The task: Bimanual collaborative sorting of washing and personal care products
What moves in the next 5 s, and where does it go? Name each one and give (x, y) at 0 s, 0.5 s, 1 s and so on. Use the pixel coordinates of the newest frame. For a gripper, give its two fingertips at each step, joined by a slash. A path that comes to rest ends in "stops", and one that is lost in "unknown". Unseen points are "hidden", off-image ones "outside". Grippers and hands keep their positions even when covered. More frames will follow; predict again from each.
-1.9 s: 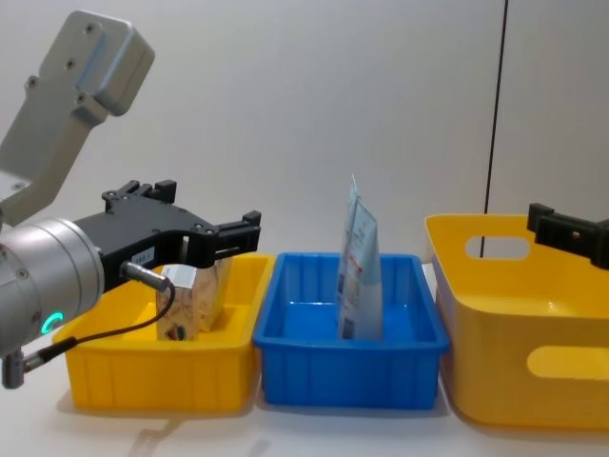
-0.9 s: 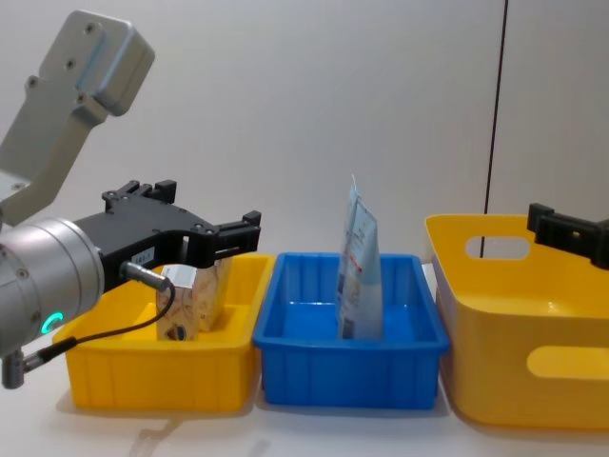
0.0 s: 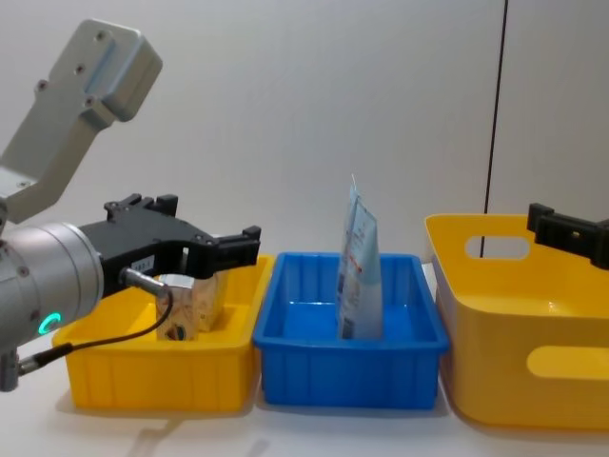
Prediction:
left gripper: (168, 205)/(253, 237) (165, 248)/(245, 280) (161, 269)/(239, 299) (158, 273)/(235, 297) (159, 280)/(236, 295) (157, 283)/(233, 294) (155, 281)/(231, 291) (153, 278)/(230, 288) (146, 275)/(223, 284) (141, 269)/(218, 278) (142, 276)/(217, 284)

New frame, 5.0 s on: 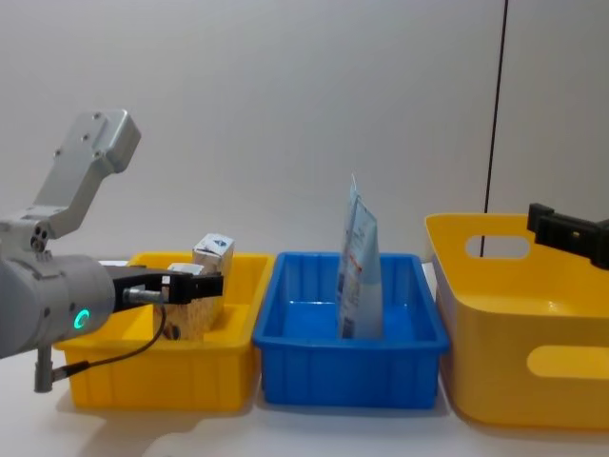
white box with red floral pattern: (179, 308) (178, 308) (177, 308) (173, 308) (167, 293) (165, 251) (171, 209) (182, 186) (208, 177) (270, 191) (299, 209)
left gripper: (142, 276)/(217, 284) (138, 288)/(214, 296) (143, 295)/(204, 302) (152, 297)/(191, 301) (149, 277)/(185, 282) (147, 229)/(182, 236) (156, 185)/(186, 194) (167, 159)/(194, 170) (195, 145)/(217, 160) (259, 153)/(276, 173) (290, 169)/(306, 192)

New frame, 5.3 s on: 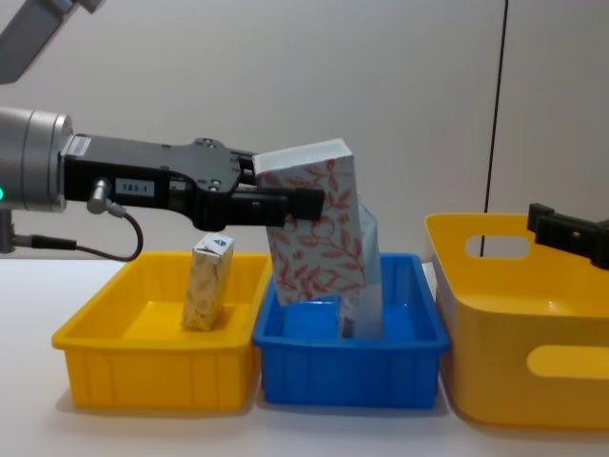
white box with red floral pattern: (310, 221) (308, 233) (305, 238) stops
left gripper: (304, 179)/(318, 204) (301, 189)/(315, 216) (299, 192)/(312, 222) stops
right gripper: (536, 216)/(607, 203) (536, 216)/(607, 203) (536, 216)/(607, 203) (534, 207)/(607, 194) (512, 188)/(582, 174) (478, 165)/(541, 150) (449, 156)/(502, 137) (440, 201)/(468, 166) (421, 233)/(439, 186) (400, 261)/(412, 203) (379, 290)/(384, 221)

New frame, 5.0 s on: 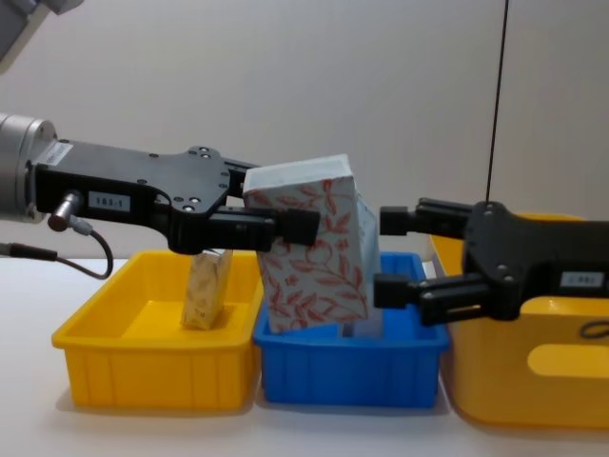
white box with red floral pattern: (306, 243) (306, 243) (306, 242) (304, 238) (313, 229) (355, 222) (420, 212) (472, 189) (524, 165) (548, 159) (550, 163)
left gripper: (299, 194)/(313, 227) (299, 194)/(313, 227) (299, 193)/(313, 226) (301, 190)/(314, 226) (304, 185)/(315, 235) (304, 184)/(313, 246) stops
right gripper: (379, 290)/(384, 221) (337, 296)/(344, 221) (304, 296)/(314, 231) (281, 292)/(293, 244) (289, 280)/(300, 243) (329, 274)/(340, 238) (390, 262)/(402, 230) (441, 233)/(457, 207) (492, 203)/(512, 185) (519, 189)/(542, 176) (523, 189)/(550, 177)

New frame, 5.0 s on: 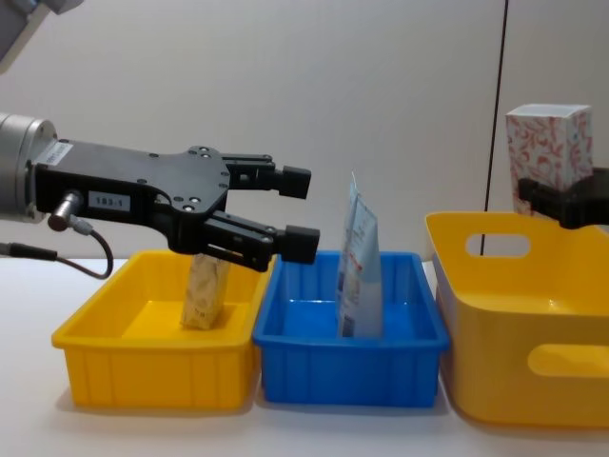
white box with red floral pattern: (550, 163) (536, 160) (521, 158) (508, 166) (494, 192) (479, 243) (472, 279) stops
right gripper: (523, 189)/(550, 177) (511, 186)/(539, 177) (499, 183)/(528, 176) (487, 191)/(516, 185) (471, 204)/(509, 198) (452, 207)/(511, 198) (442, 185)/(514, 174) (442, 151)/(518, 141) (445, 142)/(523, 131) (442, 151)/(523, 139) (435, 177)/(516, 162)

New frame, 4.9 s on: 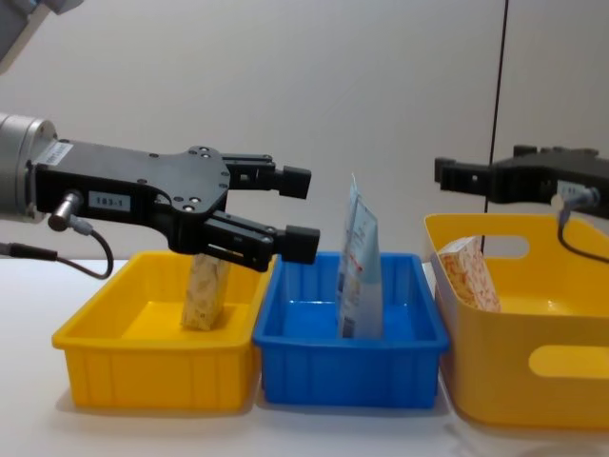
light blue and white tube: (362, 278) (362, 278) (362, 278) (362, 278) (362, 278) (362, 278) (359, 277) (354, 274) (377, 245) (418, 198) (459, 151)
right gripper: (441, 170)/(522, 156) (412, 203)/(491, 185) (383, 235)/(459, 213) (357, 250)/(432, 227) (338, 251)/(412, 229) (320, 248)/(392, 229) (322, 239)/(377, 225) (336, 224)/(364, 219) (370, 186)/(387, 184) (417, 133)/(435, 131) (464, 80)/(482, 78)

